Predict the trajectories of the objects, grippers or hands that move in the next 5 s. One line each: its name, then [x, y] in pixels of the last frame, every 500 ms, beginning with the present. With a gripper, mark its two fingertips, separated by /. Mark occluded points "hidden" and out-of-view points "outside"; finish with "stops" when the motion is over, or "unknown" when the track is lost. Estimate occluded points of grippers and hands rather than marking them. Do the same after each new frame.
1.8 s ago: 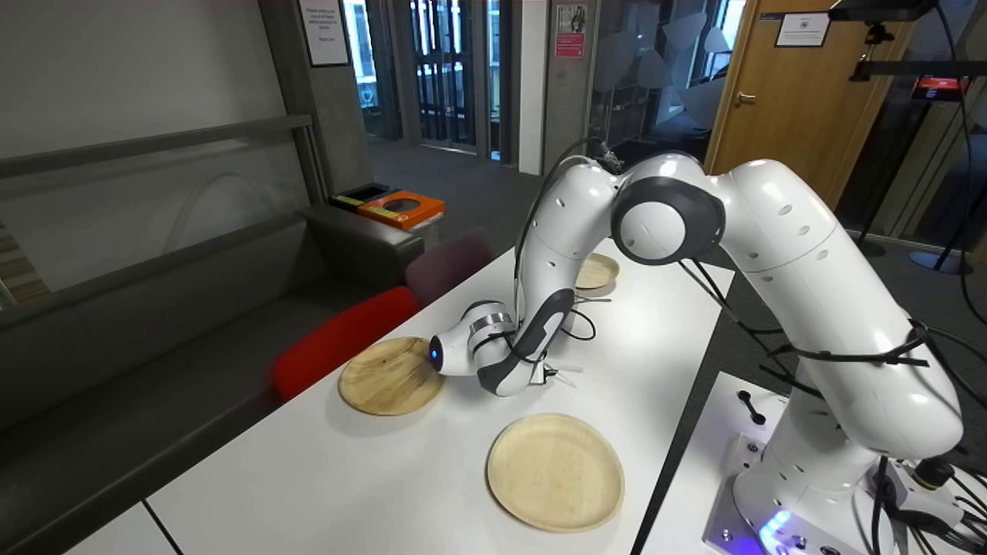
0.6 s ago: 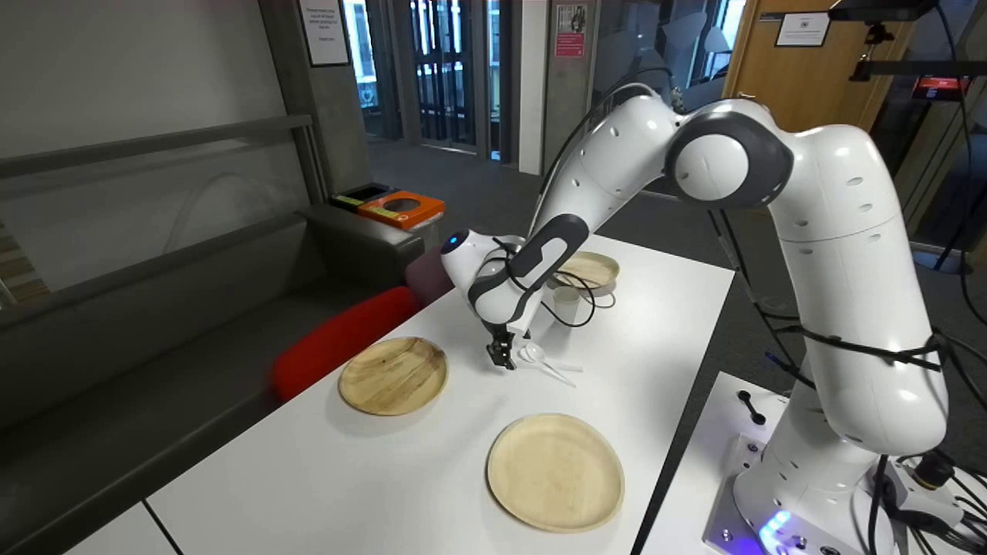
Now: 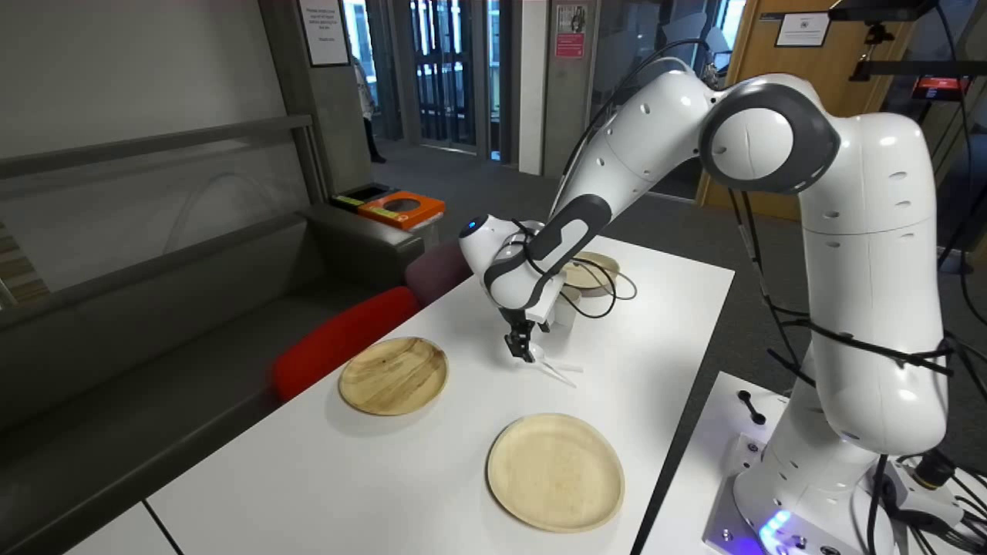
gripper: [545, 331]/[531, 359] [552, 336]/[538, 363] [552, 337]/[538, 364] [554, 344]/[540, 372] [555, 341]/[541, 368] [550, 342]/[531, 365] [551, 350]/[531, 372] [557, 346]/[536, 368] [557, 352]/[541, 368] [556, 359]/[546, 369] [558, 361]/[551, 369]

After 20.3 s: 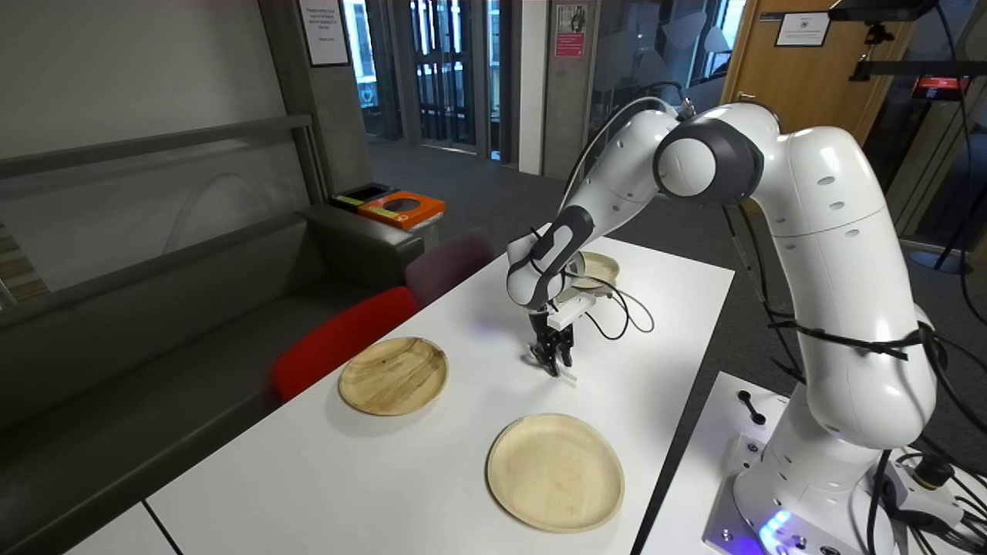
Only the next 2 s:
gripper: [568, 365]/[557, 375] [565, 347]/[544, 365] [565, 307]/[544, 324] [593, 262]/[568, 277] [594, 253]/[568, 267]

